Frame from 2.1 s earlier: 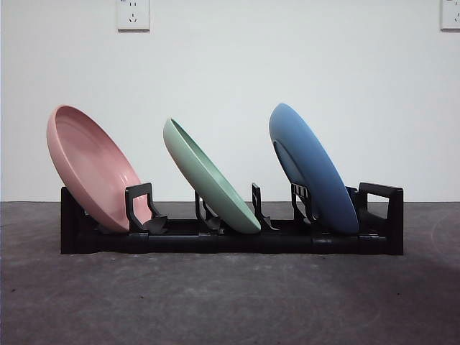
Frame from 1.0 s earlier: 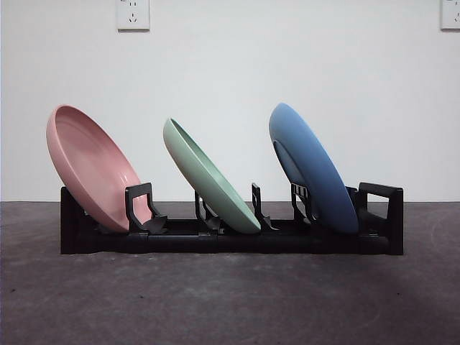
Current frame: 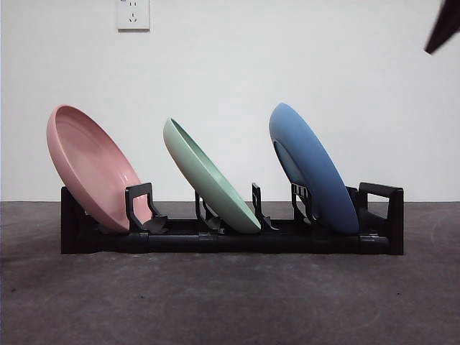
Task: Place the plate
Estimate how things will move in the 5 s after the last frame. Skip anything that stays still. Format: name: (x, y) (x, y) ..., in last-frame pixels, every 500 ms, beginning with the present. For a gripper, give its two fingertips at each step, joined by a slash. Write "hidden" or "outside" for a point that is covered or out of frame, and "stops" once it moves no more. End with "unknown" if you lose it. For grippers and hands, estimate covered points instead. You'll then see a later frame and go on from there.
blue plate: (314, 169) (314, 169) (314, 169) (311, 165) (303, 92) (297, 15) (371, 48) (287, 166) (229, 251) (225, 285) (225, 285)
right gripper: (428, 52)/(459, 75) (344, 34)/(376, 57) (272, 99)/(298, 113) (277, 118)/(281, 117) (266, 41)/(270, 41) outside (344, 9)/(349, 7) (295, 177)/(297, 168) (250, 287)/(245, 269) (236, 294)/(234, 268) (216, 122)/(246, 118)

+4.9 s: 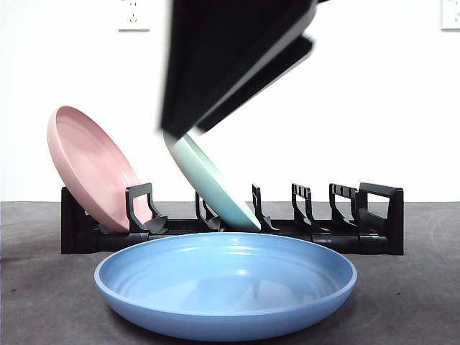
pink plate: (98, 169) (98, 169) (98, 169) (97, 167) (90, 161) (74, 130) (60, 86) (43, 80) (44, 116) (85, 171) (145, 233)
left gripper: outside (1, 64)/(4, 51) (32, 88)/(76, 79) (42, 127)/(80, 127) (46, 118)/(61, 117) (29, 89)/(34, 88) (7, 44)/(10, 43) outside outside outside (60, 234)/(70, 230)
right gripper: (171, 137)/(201, 131) (389, 69)/(415, 71) (411, 75)/(436, 77) stops

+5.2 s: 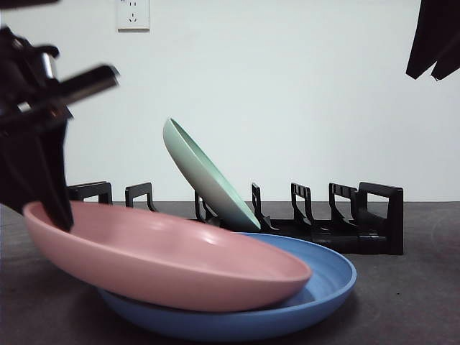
pink plate: (167, 257) (221, 263) (221, 268) stops
green plate: (211, 177) (211, 177) (211, 177) (211, 177) (211, 177) (211, 177) (210, 177) (205, 155) (192, 100) (167, 50) (191, 94)
left gripper: (60, 234)/(70, 230) (109, 252)/(120, 248) (69, 238)/(118, 230) (32, 206)/(101, 194) outside outside outside outside outside outside outside
right gripper: (411, 77)/(436, 79) (411, 77)/(436, 79) (408, 76)/(433, 79) (367, 59)/(393, 68) (257, 45)/(287, 63) (161, 76)/(196, 91) (153, 113)/(179, 119) (161, 107)/(170, 105) (156, 60)/(163, 58) outside (145, 40)/(150, 38)

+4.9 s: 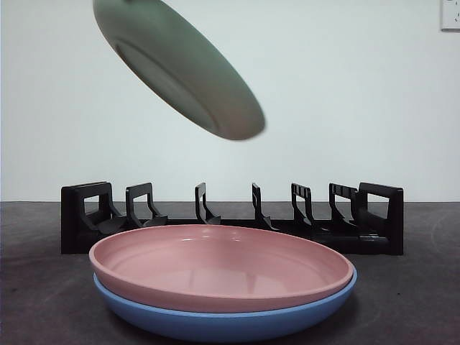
green plate: (179, 65) (237, 205) (208, 246) (226, 256) stops
right gripper: (127, 1)/(133, 0) (212, 195)/(218, 187) (186, 246)/(191, 238) (180, 222)/(194, 213) (349, 75)/(369, 70) (445, 48)/(455, 49) (449, 43)/(459, 45) (449, 42)/(459, 44) (450, 42)/(459, 43) (452, 38)/(459, 40) outside

